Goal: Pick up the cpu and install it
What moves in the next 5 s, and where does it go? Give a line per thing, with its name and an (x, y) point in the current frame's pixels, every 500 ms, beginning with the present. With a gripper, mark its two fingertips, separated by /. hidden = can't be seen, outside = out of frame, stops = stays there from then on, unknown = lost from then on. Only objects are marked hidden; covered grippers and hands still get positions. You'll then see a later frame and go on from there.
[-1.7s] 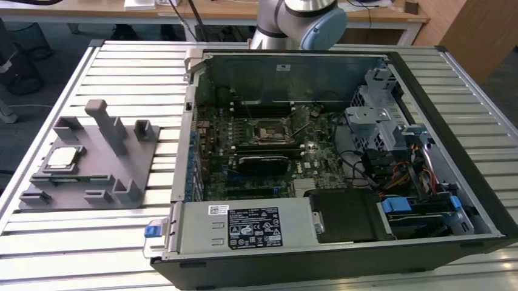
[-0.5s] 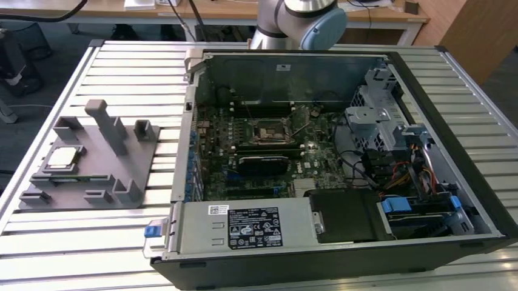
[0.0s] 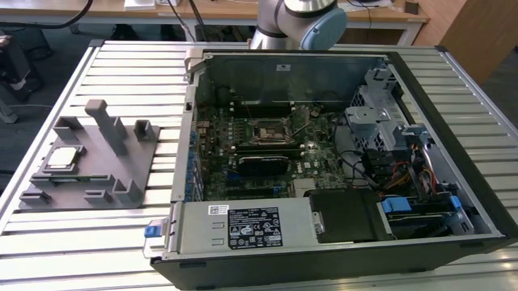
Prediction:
gripper: (33, 107)/(1, 107) (36, 111)/(5, 111) (39, 115)/(9, 115) (42, 118)/(12, 119) (45, 122)/(16, 122) (48, 126)/(19, 126) (51, 129)/(22, 129) (54, 132)/(26, 133) stops

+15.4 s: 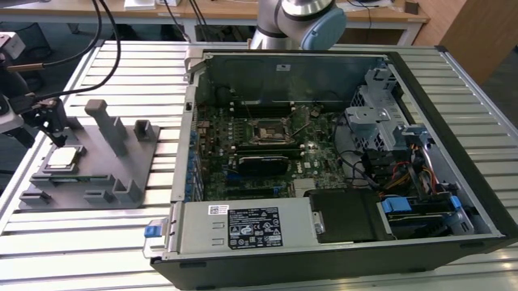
gripper: (66, 149)/(39, 150) (66, 149)/(40, 151) (67, 150)/(41, 152) (68, 151)/(41, 152) (68, 151)/(41, 153) (68, 151)/(42, 153) (69, 152)/(42, 154) (69, 152)/(43, 154) (70, 153)/(44, 154) (71, 155)/(46, 156) (73, 157)/(48, 158)

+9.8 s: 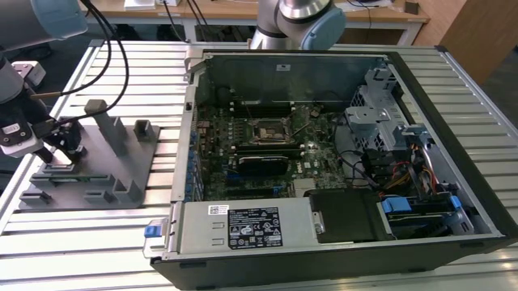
silver square CPU: (62, 157) (62, 156) (61, 156) (61, 155) (60, 154) (59, 154) (58, 153) (58, 152) stops

